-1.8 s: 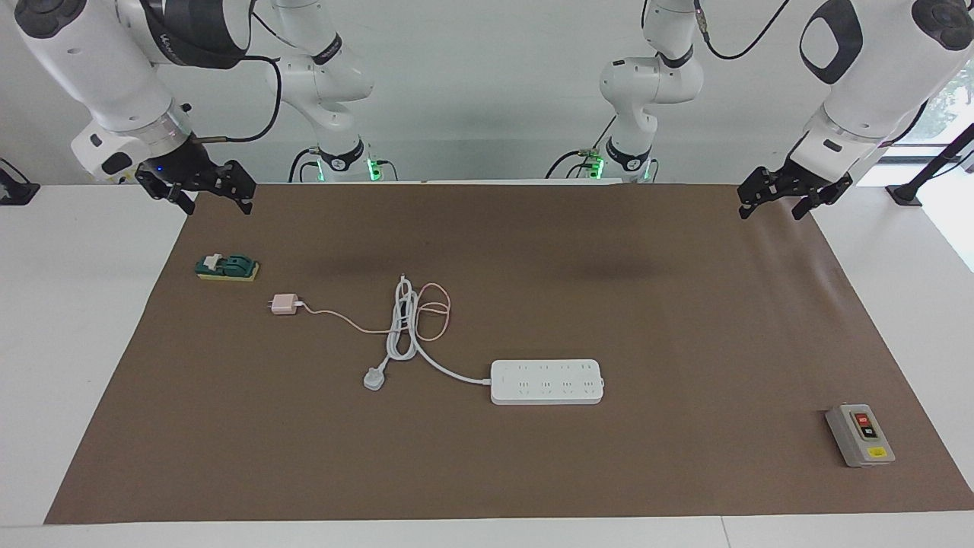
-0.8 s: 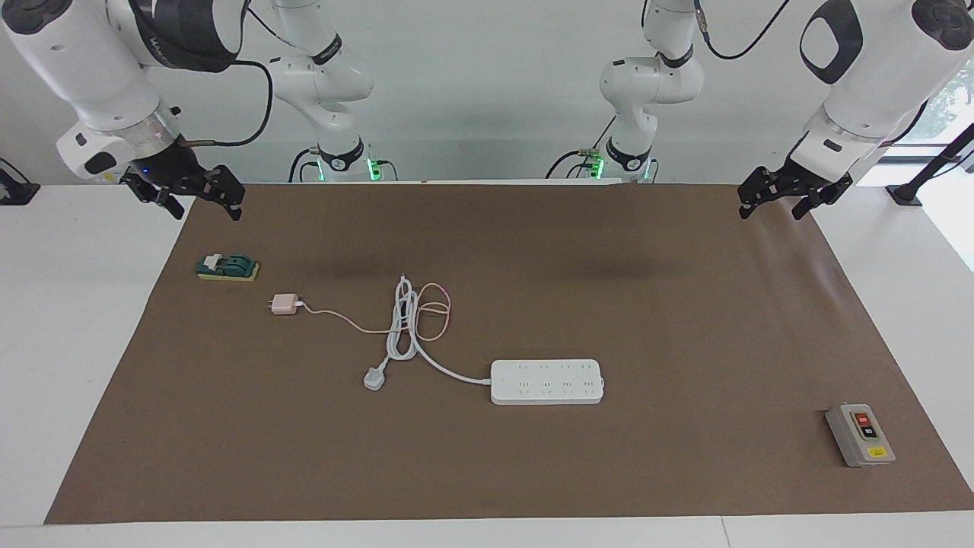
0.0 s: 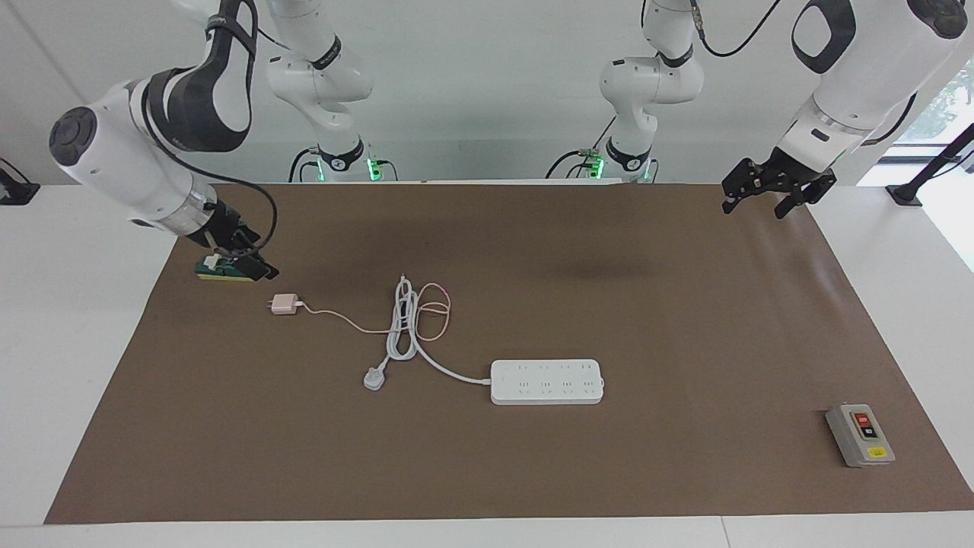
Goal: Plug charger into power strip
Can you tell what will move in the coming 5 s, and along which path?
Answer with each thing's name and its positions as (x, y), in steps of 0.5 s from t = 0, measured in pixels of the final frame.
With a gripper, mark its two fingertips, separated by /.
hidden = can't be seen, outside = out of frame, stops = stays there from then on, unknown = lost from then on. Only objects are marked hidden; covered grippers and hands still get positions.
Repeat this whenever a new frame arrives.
pink charger with cable: (285, 304) (285, 304) (285, 304) (285, 304) (285, 304) (285, 304) (286, 301) (293, 300) (341, 288) (397, 277) (455, 269)
robot's left gripper: (729, 209)/(777, 213) (671, 207)/(704, 222) (623, 229)/(634, 254) (598, 245)/(594, 270) (580, 245)/(571, 272) (577, 243)/(568, 270) (579, 241)/(569, 270) (583, 243)/(571, 272) (583, 243)/(572, 273) (579, 245)/(568, 275) (569, 247)/(560, 278)
robot's right gripper: (256, 241)/(273, 274) (276, 274)/(275, 311) (279, 283)/(276, 320) (286, 282)/(285, 317) (286, 284)/(283, 318) (284, 284)/(281, 317) (286, 290)/(284, 315) (293, 296)/(291, 312) (343, 283)/(342, 302) (396, 272)/(395, 292) (457, 265)/(457, 284)

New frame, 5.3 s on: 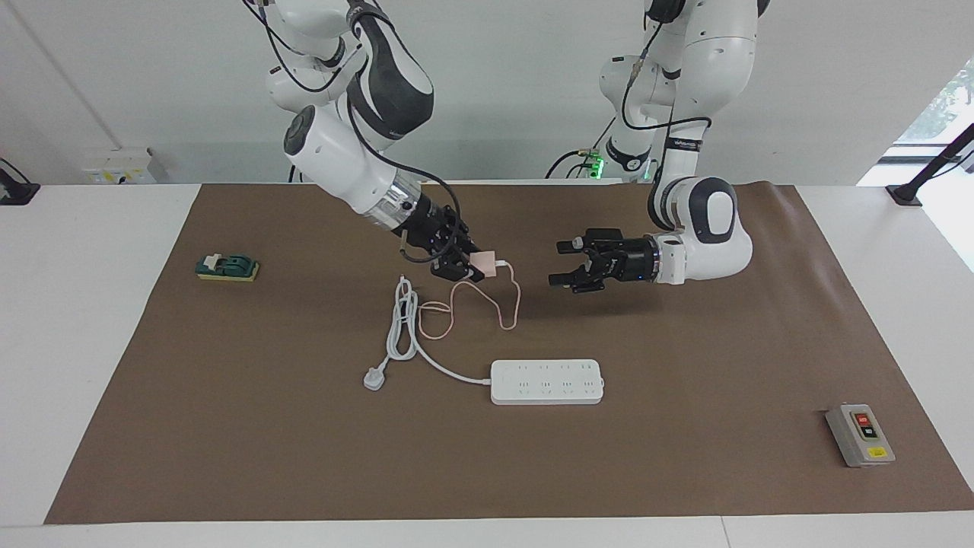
pink charger with cable: (482, 263) (512, 256) (526, 257) (526, 261) (525, 262) (525, 262) (525, 262) (525, 263) (525, 265) stops
robot's left gripper: (562, 250)/(553, 280) (555, 256)/(549, 286) (552, 258)/(547, 289) (551, 260)/(547, 291) (544, 260)/(542, 291) (543, 260)/(541, 291) (541, 260)/(539, 290) (539, 258)/(537, 288) (538, 259)/(536, 288) (532, 270)/(532, 280) (533, 270)/(533, 281)
robot's right gripper: (480, 259)/(480, 278) (512, 250)/(514, 268) (521, 253)/(524, 271) (521, 256)/(524, 275) (521, 257)/(524, 275) (520, 257)/(524, 275) (520, 257)/(524, 275) (520, 259)/(523, 277) (520, 260)/(523, 278) (519, 266)/(523, 284) (520, 266)/(524, 287)

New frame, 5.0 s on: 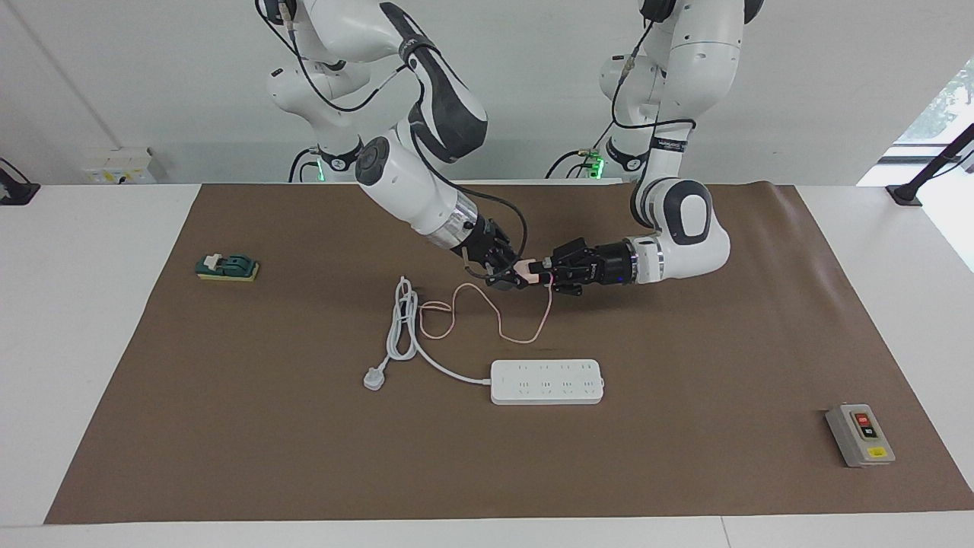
pink charger with cable: (527, 271) (533, 275) (581, 298) (634, 280) (673, 257) (703, 249) (709, 253) (708, 260) (706, 265) (661, 292) (635, 318)
robot's left gripper: (533, 270)/(533, 281) (539, 274)/(539, 284) (590, 296)/(591, 306) (641, 278)/(648, 284) (678, 256)/(690, 258) (707, 249)/(719, 247) (711, 254)/(722, 249) (715, 261)/(724, 255) (719, 265)/(723, 255) (667, 293)/(669, 280) (640, 336)/(640, 322)
robot's right gripper: (520, 266)/(524, 286) (502, 265)/(510, 301) (435, 258)/(457, 286) (324, 213)/(361, 232) (272, 199)/(317, 212) (241, 208)/(291, 212) (243, 207)/(294, 210) (229, 209)/(281, 210) (219, 211)/(271, 210) stops

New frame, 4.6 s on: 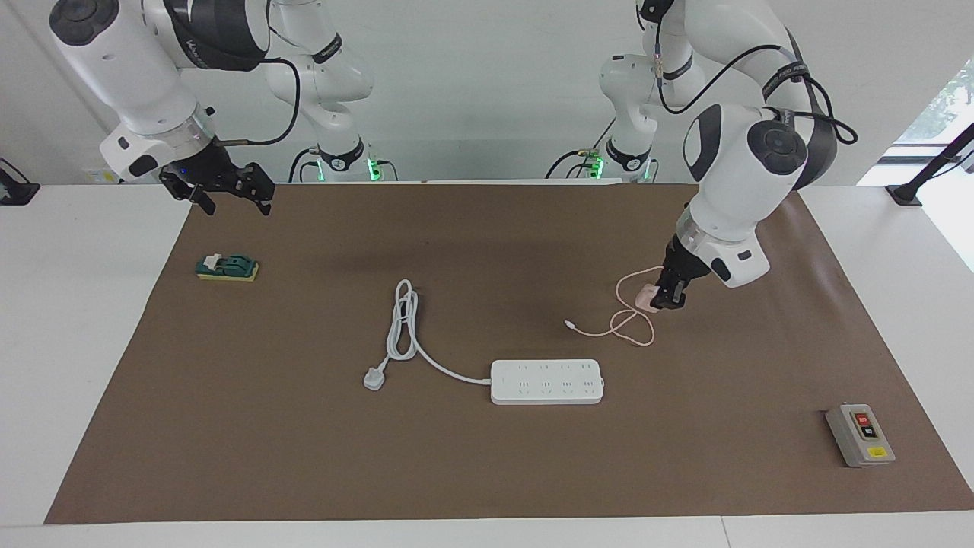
pink charger with cable: (650, 298) (631, 324) (612, 349) (598, 359) (595, 360) stops
robot's left gripper: (658, 305)/(660, 292) (632, 345)/(631, 331) (617, 360)/(616, 346) (608, 368)/(607, 354) (602, 367)/(602, 353) (603, 368)/(602, 354) (599, 366)/(598, 353) stops

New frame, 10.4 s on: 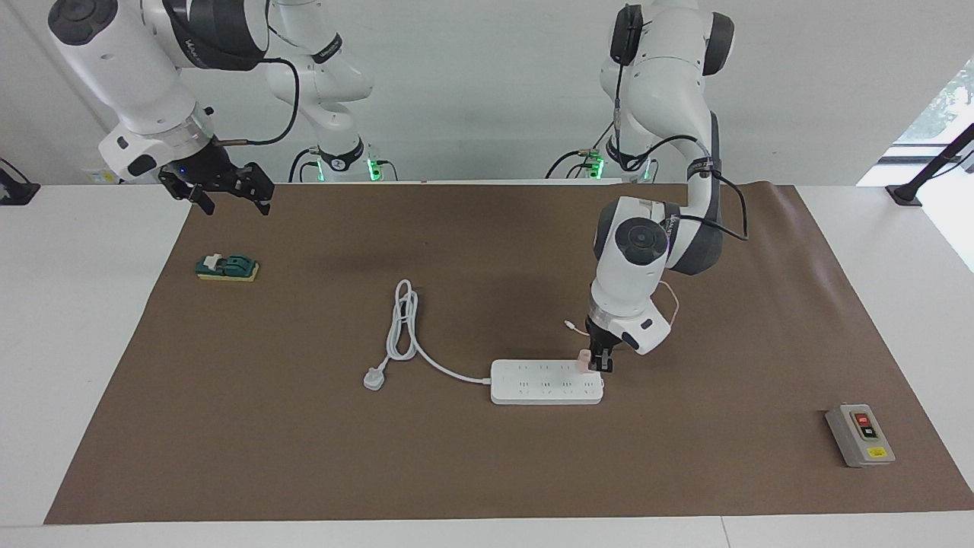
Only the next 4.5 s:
robot's left gripper: (595, 367)/(595, 354) (595, 368)/(594, 355) (596, 375)/(595, 346) (597, 378)/(595, 339) (625, 370)/(622, 330) (634, 362)/(631, 322) (648, 347)/(654, 309) (687, 320)/(706, 287) (734, 287)/(765, 262) (749, 263)/(786, 246)

